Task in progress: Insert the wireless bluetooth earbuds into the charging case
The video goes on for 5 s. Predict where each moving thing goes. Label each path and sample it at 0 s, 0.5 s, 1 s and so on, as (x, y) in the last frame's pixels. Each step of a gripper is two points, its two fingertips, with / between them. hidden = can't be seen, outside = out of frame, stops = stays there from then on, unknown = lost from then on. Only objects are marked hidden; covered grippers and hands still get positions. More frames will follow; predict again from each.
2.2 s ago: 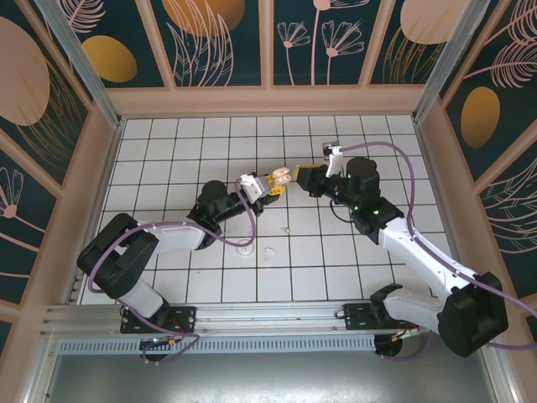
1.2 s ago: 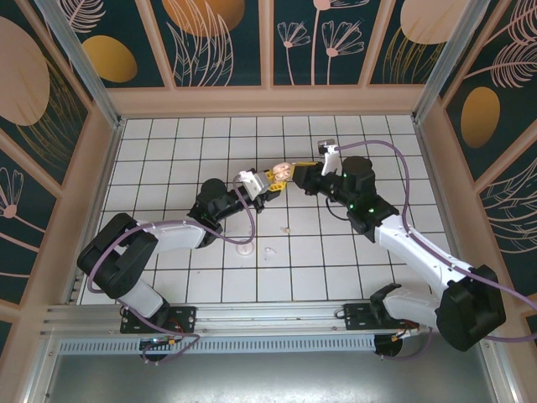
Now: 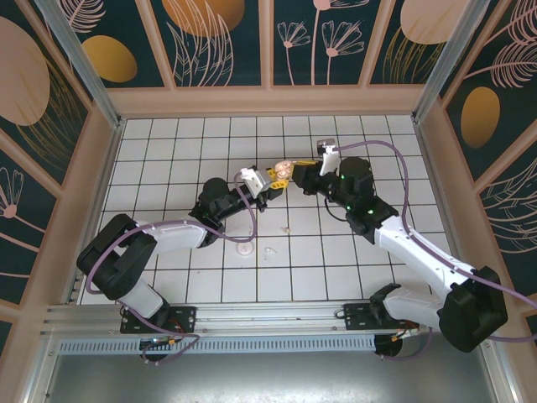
robot's right gripper: (293, 165)/(297, 164) (292, 166)/(297, 164) (289, 168)/(295, 166) (285, 169)/(295, 165) (282, 165)/(297, 158) (291, 156)/(303, 151) (292, 158)/(298, 158) (292, 158)/(297, 158) (295, 159)/(299, 159) (296, 153)/(302, 154) (294, 156)/(298, 156)

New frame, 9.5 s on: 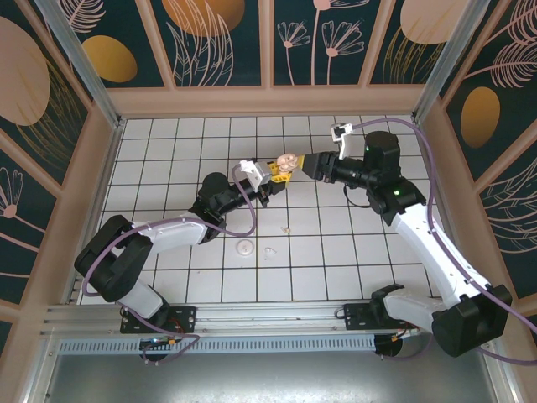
robot's right gripper: (299, 160)/(307, 158) (300, 158)/(306, 157) (298, 158)/(304, 158) (298, 159)/(302, 159) (297, 161)/(300, 161) (298, 162)/(303, 161) (300, 158)/(306, 159) (298, 160)/(303, 160) (298, 160)/(301, 160) (296, 162)/(298, 162) (291, 165)/(293, 165)

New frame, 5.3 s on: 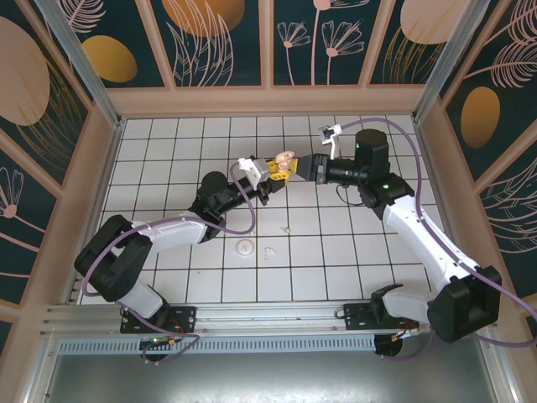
pink charging case: (284, 160) (264, 154) (251, 163) stops
pink earbud: (288, 161) (268, 154) (255, 161) stops
robot's left gripper: (286, 166)/(289, 170) (266, 158)/(269, 161) (252, 169)/(255, 171) stops
robot's right gripper: (291, 165)/(294, 165) (297, 178)/(303, 179) (290, 226)/(299, 231) (287, 231)/(296, 235) (285, 227)/(293, 230) (286, 230)/(292, 232) (291, 234)/(296, 234) (303, 233)/(307, 231) (308, 238)/(312, 235) (307, 250)/(311, 246) (306, 253)/(311, 247)

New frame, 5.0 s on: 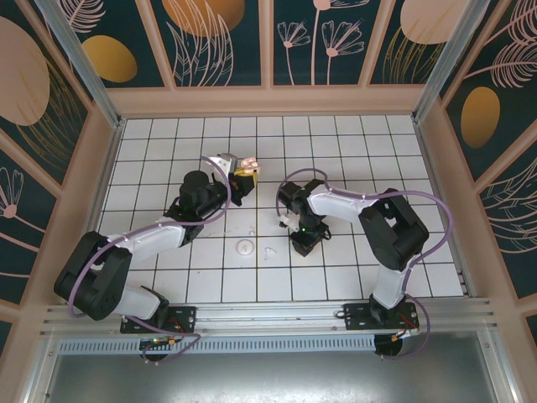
robot's right gripper: (306, 253)/(311, 247) (298, 228)/(308, 221) (303, 244)/(313, 250) (302, 248)/(311, 257) (299, 246)/(308, 255) (302, 248)/(310, 255) (300, 241)/(307, 247) (295, 233)/(304, 238) (300, 243)/(308, 247) stops

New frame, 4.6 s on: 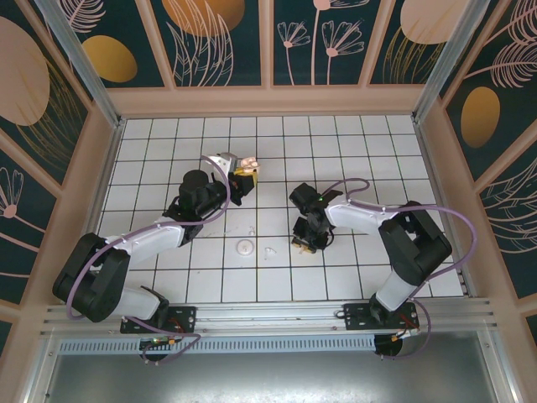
pink charging case: (249, 165) (252, 169) (255, 174) (257, 181) (260, 185) stops
pink earbud: (253, 163) (256, 168) (259, 174) (262, 181) (265, 187) (265, 187) hidden (264, 185) stops
pink earbud: (303, 248) hidden hidden hidden hidden hidden hidden (270, 184) (264, 185) stops
robot's left gripper: (251, 172)/(254, 173) (251, 172)/(254, 173) (253, 175)/(256, 177) (258, 185)/(261, 188) (259, 189)/(261, 193) stops
robot's right gripper: (298, 245)/(305, 249) (299, 246)/(305, 249) (302, 240)/(306, 242) (301, 207)/(305, 208) (293, 186)/(297, 186) (269, 182)/(273, 180) (264, 179)/(268, 177) (274, 179)/(278, 177) (268, 181)/(272, 180) (268, 181)/(272, 179) (269, 176)/(273, 174)

